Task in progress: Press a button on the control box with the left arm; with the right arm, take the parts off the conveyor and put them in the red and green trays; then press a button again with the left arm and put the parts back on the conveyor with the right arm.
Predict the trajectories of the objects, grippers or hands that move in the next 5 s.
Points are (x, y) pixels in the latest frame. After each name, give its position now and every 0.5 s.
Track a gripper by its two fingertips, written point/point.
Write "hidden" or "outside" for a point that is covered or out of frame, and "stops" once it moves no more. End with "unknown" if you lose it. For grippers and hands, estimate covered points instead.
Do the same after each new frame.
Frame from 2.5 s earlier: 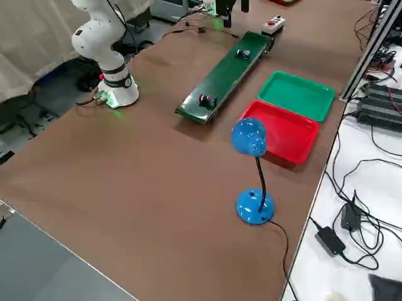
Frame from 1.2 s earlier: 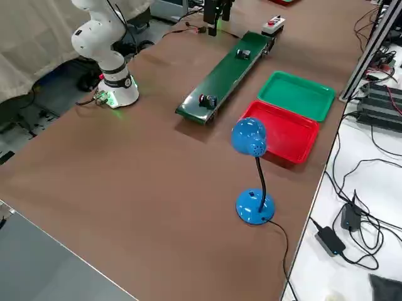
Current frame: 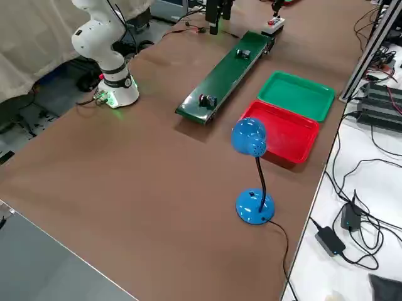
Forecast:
robot's left gripper: (276, 15)/(276, 15) (274, 18)/(274, 18) (273, 20)/(273, 20) (273, 20)/(273, 20) (281, 8)/(281, 8) outside outside outside outside stops
robot's right gripper: (214, 34)/(226, 20) (214, 35)/(225, 21) (213, 37)/(224, 23) (212, 52)/(221, 38) (214, 64)/(222, 50) (211, 79)/(218, 65) (214, 97)/(222, 84) (205, 104)/(213, 92) (208, 104)/(216, 93) (205, 107)/(212, 97) (208, 104)/(211, 99)

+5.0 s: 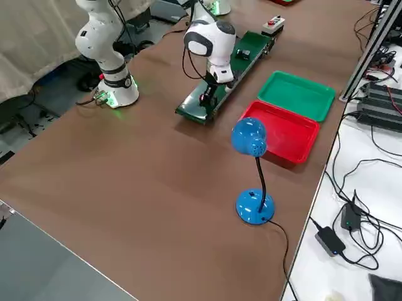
black push-button part with red cap: (208, 100) (230, 106) (251, 112) hidden hidden hidden hidden hidden hidden hidden hidden
robot's right gripper: (208, 104)/(211, 99) (221, 101)/(224, 96) (251, 111)/(254, 106) (258, 138)/(260, 134) (257, 139)/(260, 133) (260, 131)/(265, 117) (261, 84)/(266, 72) (250, 54)/(258, 45) (246, 51)/(254, 43) (243, 58)/(250, 51) (241, 58)/(247, 51)

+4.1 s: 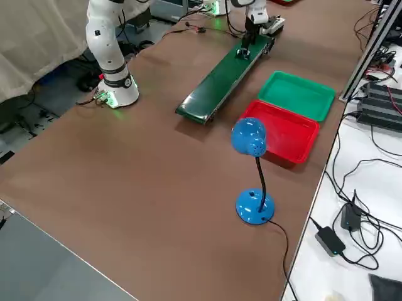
black push-button part with green cap: (243, 54) (243, 54) (243, 54) (251, 60) (261, 68) (271, 75) (277, 86) (281, 95) (281, 98) stops
robot's right gripper: (246, 54)/(253, 46) (243, 58)/(249, 50) (241, 58)/(247, 51) (244, 58)/(247, 54) (254, 58)/(257, 54) (271, 79)/(276, 75) (283, 91)/(287, 87) (283, 99)/(287, 94) (282, 101)/(287, 95) (282, 101)/(290, 90) (287, 98)/(296, 87)

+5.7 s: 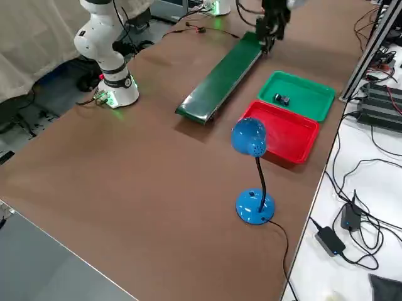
robot's left gripper: outside outside outside outside outside (281, 11)/(281, 11) (278, 14)/(278, 14) (276, 17)/(276, 17) (276, 18)/(276, 18) (278, 16)/(278, 16) outside
robot's right gripper: (265, 53)/(280, 42) (238, 35)/(254, 22) (229, 35)/(245, 22) (228, 36)/(245, 23) stops

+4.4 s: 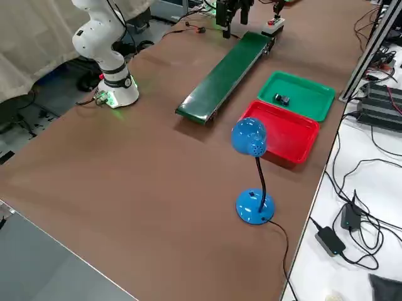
robot's left gripper: (277, 17)/(277, 17) outside outside outside outside stops
robot's right gripper: (227, 37)/(243, 25) (228, 37)/(243, 25) (243, 64)/(253, 50) (252, 90)/(258, 76) (255, 117)/(260, 102) (258, 129)/(263, 115) (259, 139)/(264, 125) (259, 141)/(264, 127) (261, 140)/(264, 130) (259, 142)/(262, 132) (258, 140)/(260, 135)

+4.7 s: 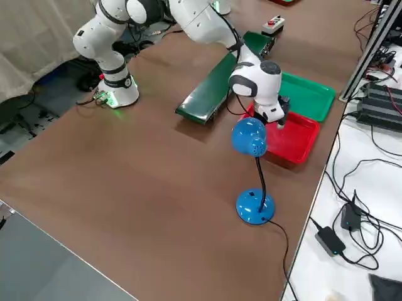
black push-button part with red cap: hidden hidden hidden (227, 106) (219, 101) (211, 97) (208, 96) (208, 99) stops
robot's right gripper: (258, 142)/(261, 133) (259, 140)/(260, 135) (251, 122)/(252, 117) (227, 112)/(230, 107) (213, 99)/(215, 94) (208, 101)/(210, 96) (211, 102)/(213, 97) (210, 104)/(212, 99) (210, 108)/(214, 95) (233, 92)/(239, 79) (256, 82)/(265, 70)

